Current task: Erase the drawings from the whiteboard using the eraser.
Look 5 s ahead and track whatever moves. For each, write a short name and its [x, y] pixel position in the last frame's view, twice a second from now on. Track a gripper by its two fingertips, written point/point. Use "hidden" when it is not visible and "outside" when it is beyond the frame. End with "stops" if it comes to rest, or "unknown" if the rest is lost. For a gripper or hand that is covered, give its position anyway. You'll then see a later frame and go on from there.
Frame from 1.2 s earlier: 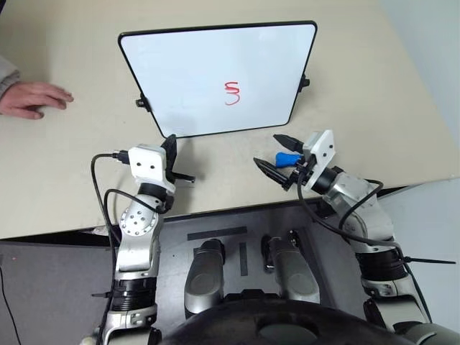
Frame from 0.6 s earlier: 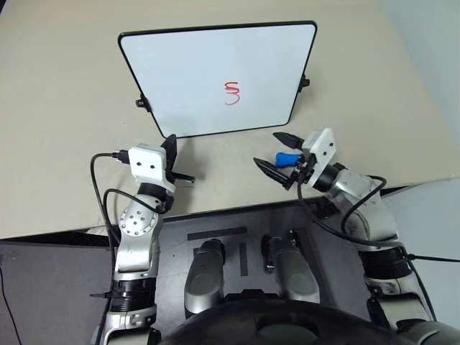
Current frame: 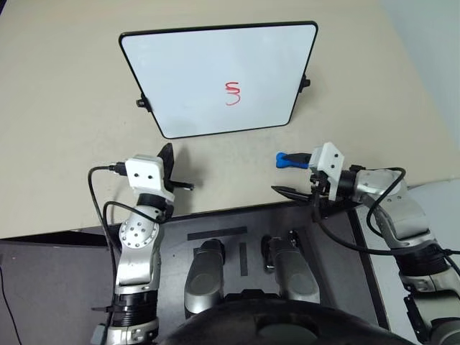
blue bone-shaped eraser: [292, 160] [293, 160] [293, 159] [260, 130] [234, 99] [233, 85] [234, 91] [237, 84] [236, 95] [232, 102] [223, 98]
left gripper: [169, 144]/[172, 144] [172, 141]/[175, 141] [173, 137]/[176, 137] [174, 134]/[177, 134] [173, 132]/[176, 132] [172, 131]/[175, 131] [173, 129]/[176, 129] stops
right gripper: [271, 187]/[282, 157] [277, 176]/[285, 158] [282, 161]/[287, 156] [249, 135]/[252, 129] [225, 107]/[226, 101] [224, 93]/[225, 88] [224, 98]/[226, 93] [228, 92]/[229, 86] [227, 103]/[228, 97] [223, 111]/[225, 105] [214, 106]/[216, 100]

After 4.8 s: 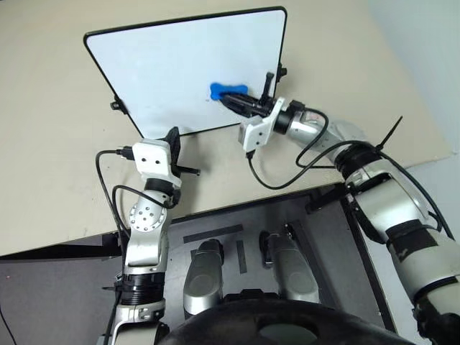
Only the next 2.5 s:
blue bone-shaped eraser: [229, 91] [216, 107] [221, 109] [221, 97] [250, 138] [264, 156]
right gripper: [219, 100]/[221, 94] [207, 115]/[208, 109] [212, 117]/[214, 111] [211, 105]/[213, 100] [241, 144]/[243, 139] [254, 161]/[262, 133]

